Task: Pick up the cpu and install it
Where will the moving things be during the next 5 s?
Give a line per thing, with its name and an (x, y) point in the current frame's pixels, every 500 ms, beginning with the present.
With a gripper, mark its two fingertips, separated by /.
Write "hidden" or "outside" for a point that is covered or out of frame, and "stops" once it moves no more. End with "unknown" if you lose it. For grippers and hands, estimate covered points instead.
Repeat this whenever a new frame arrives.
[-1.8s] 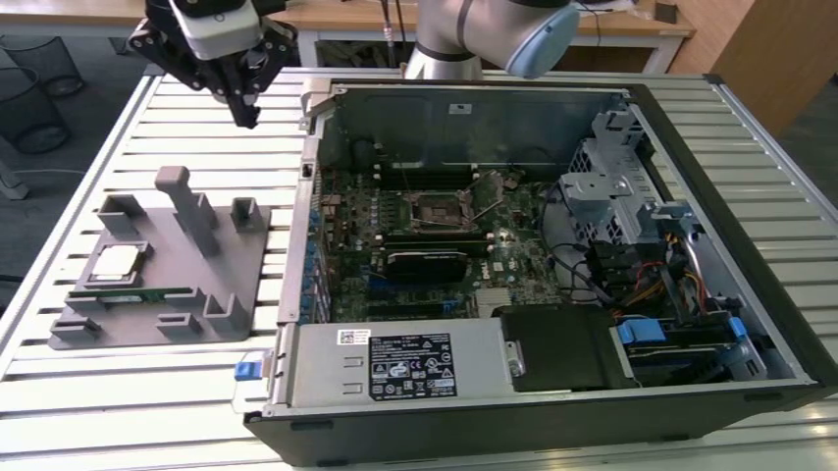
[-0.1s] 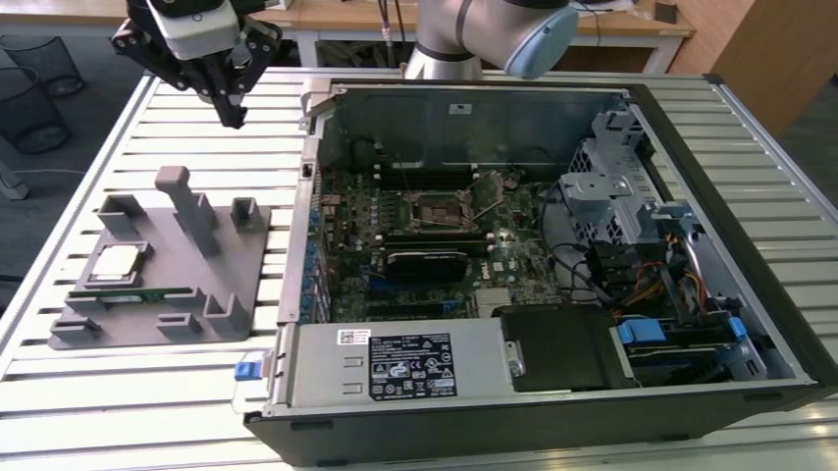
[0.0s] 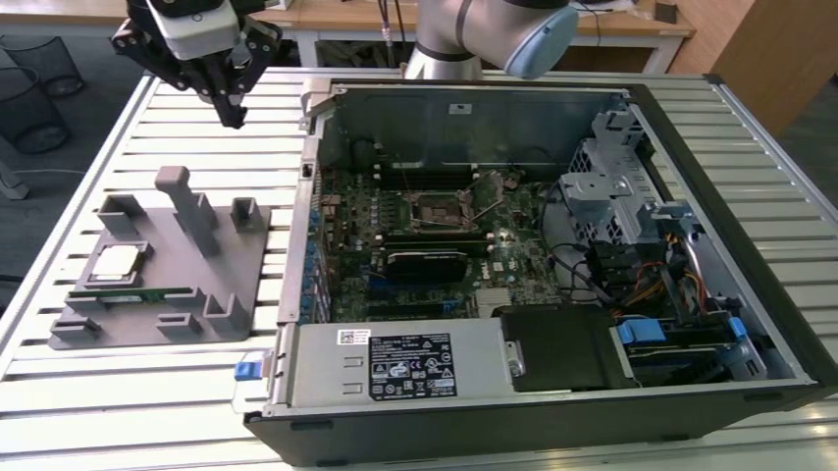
gripper: (242, 149)/(241, 149) (240, 149)/(239, 149) (236, 150)/(236, 150) (233, 150)/(232, 150) (230, 150)/(229, 150) (228, 150)/(227, 150) (225, 151)/(225, 151) (223, 151)/(222, 151) (220, 151)/(220, 151) stops

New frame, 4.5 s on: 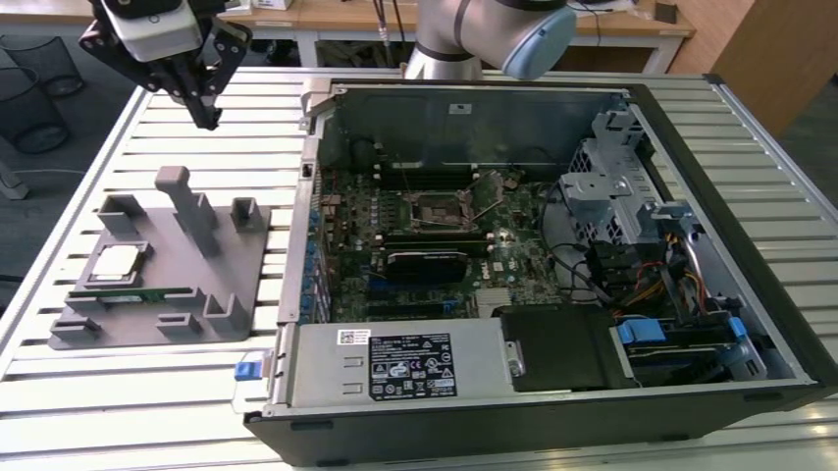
gripper: (218, 151)/(217, 151) (215, 152)/(214, 152) (212, 152)/(211, 152) (209, 152)/(209, 152) (207, 152)/(206, 152) (205, 152)/(204, 152) (202, 153)/(202, 153) (200, 153)/(200, 153) (197, 153)/(196, 153) (190, 154)/(190, 154) (186, 154)/(185, 154)

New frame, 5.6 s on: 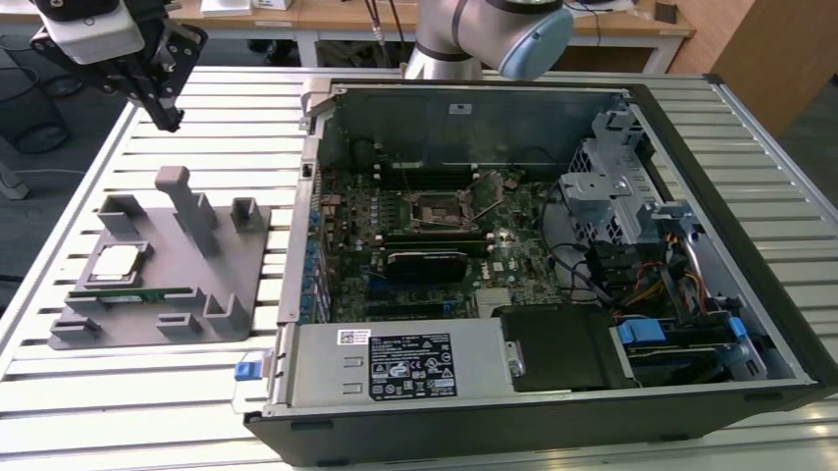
gripper: (181, 154)/(181, 154) (178, 155)/(177, 155) (174, 155)/(173, 155) (171, 155)/(170, 155) (167, 155)/(166, 155) (163, 156)/(162, 156) (159, 156)/(158, 156) (155, 156)/(154, 156) (149, 157)/(148, 157) (143, 157)/(142, 157) (131, 158)/(130, 158)

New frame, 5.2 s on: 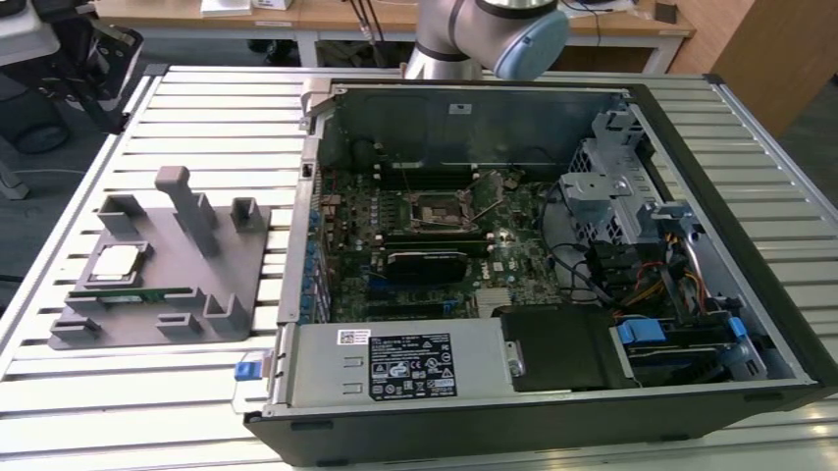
gripper: (127, 158)/(126, 158) (120, 159)/(119, 159) (109, 160)/(108, 160) (102, 160)/(102, 160) (96, 161)/(95, 161) (83, 164)/(83, 164) (67, 167)/(67, 167) (53, 168)/(52, 168) (44, 169)/(44, 169) stops

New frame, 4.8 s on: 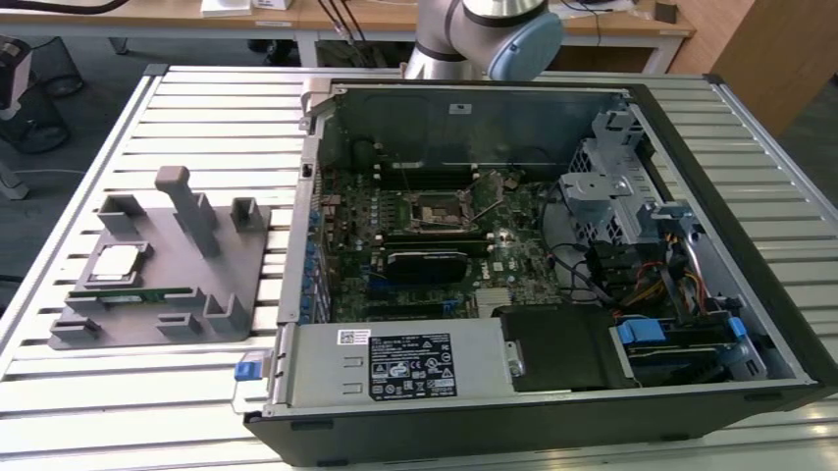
gripper: (40, 170)/(40, 170) (41, 170)/(40, 170) (42, 172)/(42, 172) (50, 174)/(37, 174) (61, 177)/(31, 177) (76, 181)/(22, 182) (81, 184)/(19, 187) (83, 188)/(21, 191) (83, 190)/(21, 194) stops

